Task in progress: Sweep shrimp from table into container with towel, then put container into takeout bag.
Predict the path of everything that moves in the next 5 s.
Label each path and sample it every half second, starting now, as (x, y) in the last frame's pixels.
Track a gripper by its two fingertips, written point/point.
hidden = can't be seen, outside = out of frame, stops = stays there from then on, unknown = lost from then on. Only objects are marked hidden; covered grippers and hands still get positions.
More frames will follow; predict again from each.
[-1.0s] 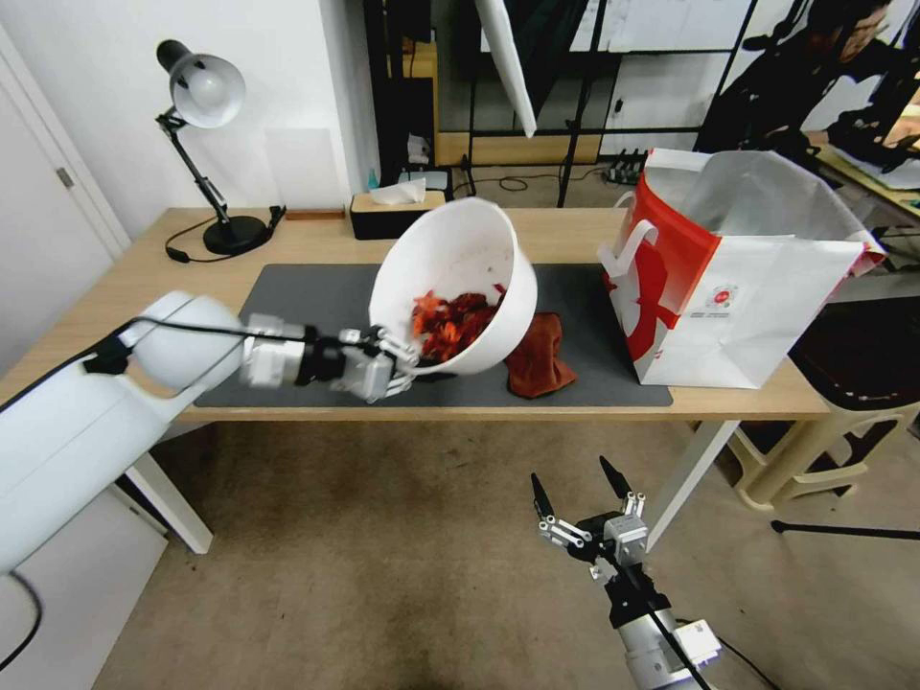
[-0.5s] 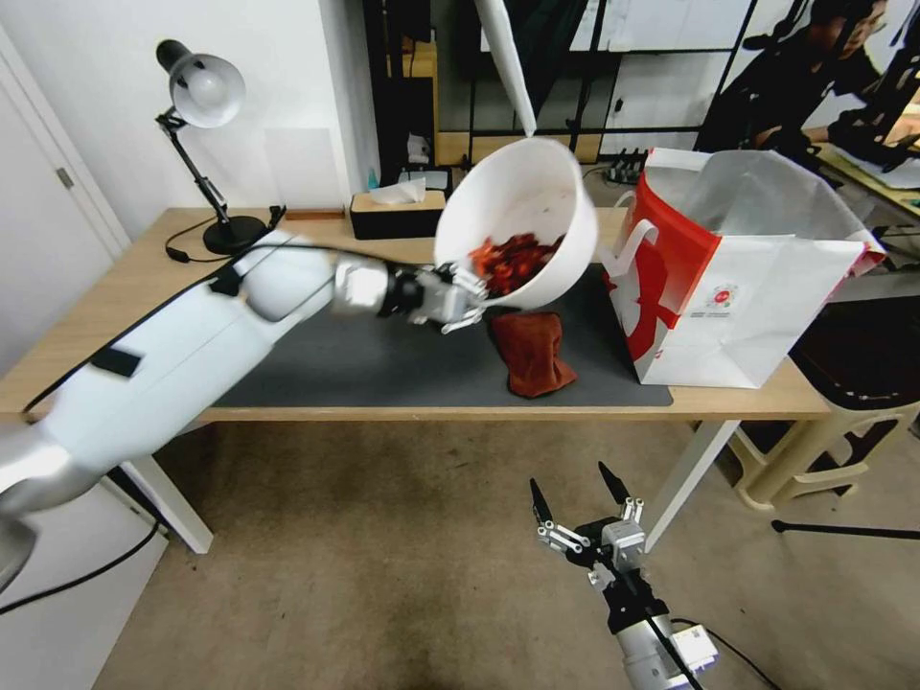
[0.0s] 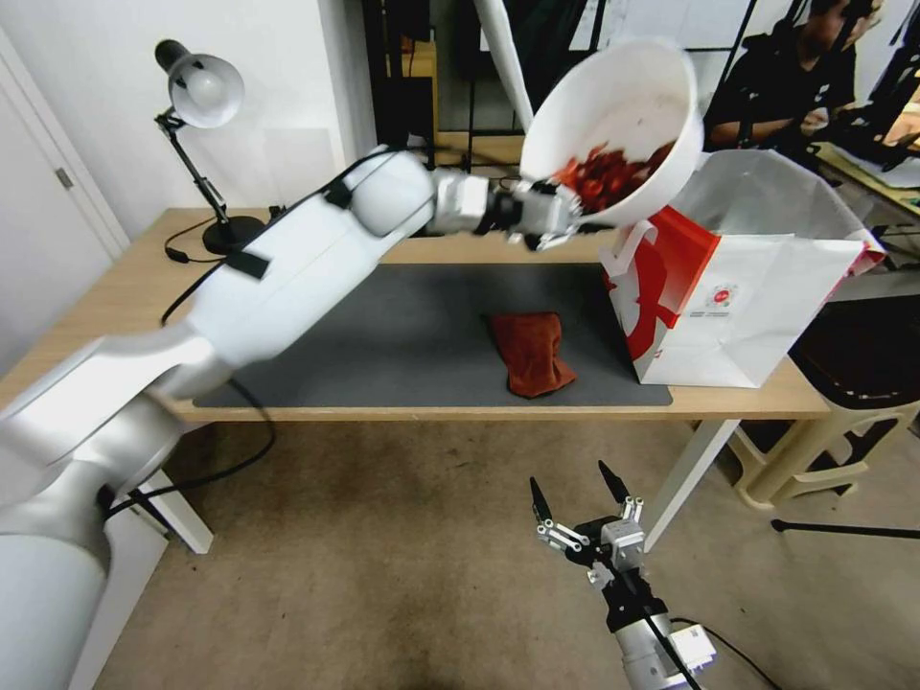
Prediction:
white container with shrimp: (612, 135) (700, 79) (728, 99) (756, 120) (741, 194) (710, 242) (703, 250) stops
robot's left gripper: (600, 236)/(600, 237) (685, 175)/(685, 175) (743, 185)/(743, 185) (742, 207)/(742, 207) (748, 187)/(733, 223) (759, 129)/(764, 211) (628, 160)/(699, 180) (464, 238)/(524, 254) (339, 315)/(401, 330) (285, 407)/(353, 414) (276, 439)/(345, 438)
robot's right gripper: (599, 464)/(534, 481) (602, 466)/(536, 481) (600, 464)/(536, 480) (602, 463)/(538, 479) (601, 461)/(537, 477) (598, 461)/(534, 477) (597, 465)/(533, 482) (608, 459)/(541, 473) (611, 450)/(543, 463) (622, 446)/(554, 455) (629, 443)/(560, 451)

